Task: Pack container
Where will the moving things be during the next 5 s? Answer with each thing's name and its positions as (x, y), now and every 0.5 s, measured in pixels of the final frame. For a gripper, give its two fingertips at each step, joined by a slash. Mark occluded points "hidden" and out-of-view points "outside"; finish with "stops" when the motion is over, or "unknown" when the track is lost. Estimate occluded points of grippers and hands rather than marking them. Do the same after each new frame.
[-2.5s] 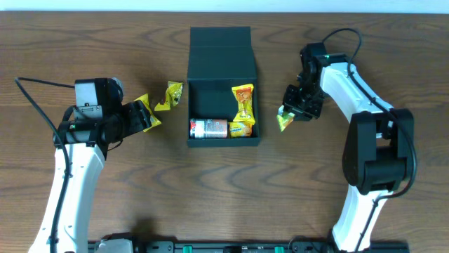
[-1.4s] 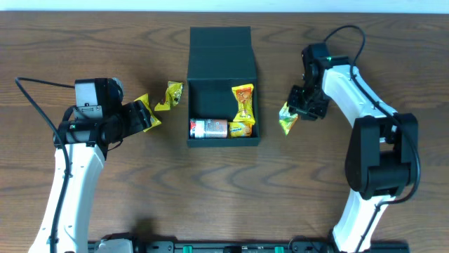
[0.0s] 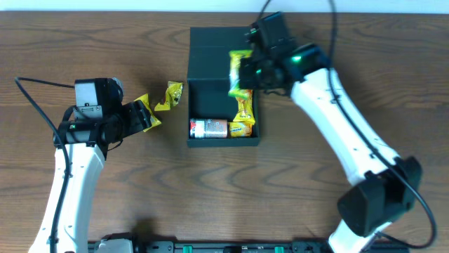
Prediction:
green and yellow snack packet: (240, 73) (225, 96) (227, 103) stops
crumpled yellow candy packet: (170, 96) (170, 96) (170, 96) (170, 96) (170, 96) (172, 96) (177, 92) (184, 84) (207, 94) hidden hidden
robot's left gripper: (125, 123)/(148, 114) (125, 123)/(148, 114) (125, 123)/(148, 114) (125, 112)/(148, 106) (151, 92)/(176, 96) (163, 98)/(174, 100) (168, 91)/(169, 91) (170, 82)/(171, 82) (204, 102)/(205, 102) (209, 106)/(211, 105) (213, 98)/(222, 95)
robot's right gripper: (240, 80)/(240, 80) (229, 98)/(229, 98) (226, 106)/(235, 107) (229, 63)/(243, 62) (292, 47)/(314, 41) (306, 55)/(328, 48) (306, 55)/(328, 49) (330, 49)/(355, 45) (351, 51)/(382, 54) stops

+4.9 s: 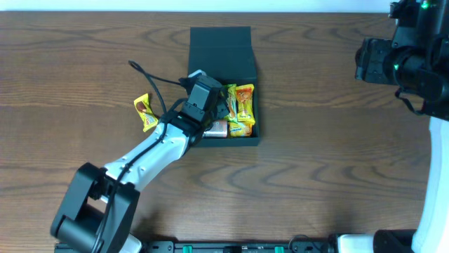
yellow and brown candy packet: (147, 112) hidden hidden hidden hidden hidden (201, 86) hidden hidden hidden (202, 104)
robot's left gripper: (215, 103)/(222, 99) (138, 107)/(154, 102) (140, 130)/(155, 120) (143, 123)/(158, 111) (145, 119)/(148, 117) (152, 105)/(152, 105) (198, 100)/(199, 100) (200, 110)/(201, 110) (193, 110)/(208, 107) (195, 66)/(196, 66) (154, 59)/(155, 58)
robot's right gripper: (351, 54)/(382, 57) (351, 54)/(383, 57) (351, 57)/(382, 60) (350, 57)/(383, 60) (350, 57)/(383, 60) (355, 55)/(389, 58) (356, 55)/(391, 58) (356, 56)/(391, 59) (356, 56)/(391, 59) (360, 54)/(360, 54) (288, 63)/(288, 63)

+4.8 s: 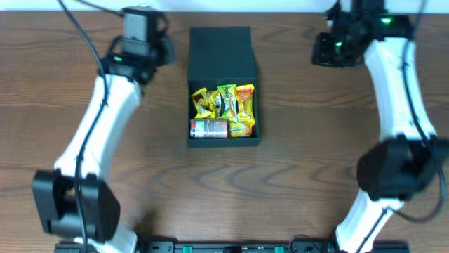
dark green box with hinged lid: (223, 87) (223, 87) (222, 87) (222, 87) (221, 82) (219, 74) (218, 72) (220, 79) (222, 95) (223, 109) (223, 115)
robot's left gripper: (156, 47)/(156, 47) (174, 71)/(174, 71) (181, 74)/(181, 74) (186, 69)/(186, 69) (186, 67)/(186, 66) (184, 53)/(185, 53) (185, 36)/(185, 36) (194, 44)/(194, 44) (199, 48)/(199, 48) (208, 51)/(208, 51) (199, 42)/(199, 42)
robot's right gripper: (308, 57)/(308, 57) (271, 72)/(271, 72) (253, 70)/(253, 70) (251, 66)/(251, 66) (247, 57)/(247, 57) (244, 52)/(244, 52) (243, 54)/(243, 54) (243, 55)/(243, 55) (243, 55)/(243, 55) (239, 56)/(239, 56) (265, 42)/(265, 42)

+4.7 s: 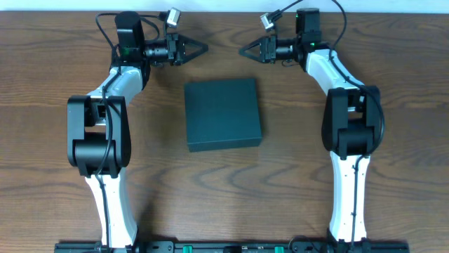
robot's left gripper: (207, 46)/(207, 45) (194, 46)/(194, 45) (186, 26)/(186, 26) (161, 20)/(162, 20) (99, 92)/(100, 92) (40, 175)/(102, 182) (44, 199)/(102, 207) (23, 191)/(87, 191) (64, 168)/(108, 156) (91, 169)/(126, 159) (95, 171)/(130, 161)
robot's right gripper: (243, 51)/(243, 51) (276, 39)/(276, 39) (287, 3)/(287, 3) outside outside (312, 44)/(357, 30) (306, 57)/(346, 50) stops

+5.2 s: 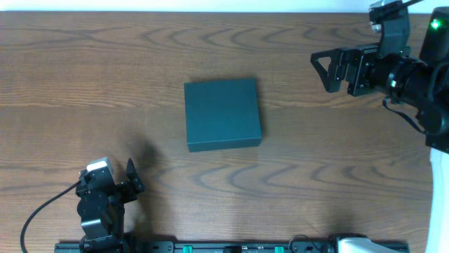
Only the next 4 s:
robot's right gripper: (306, 58)/(346, 52) (306, 58)/(346, 52) (326, 71)/(374, 61) (320, 136)/(365, 122) (303, 164)/(339, 153) stops

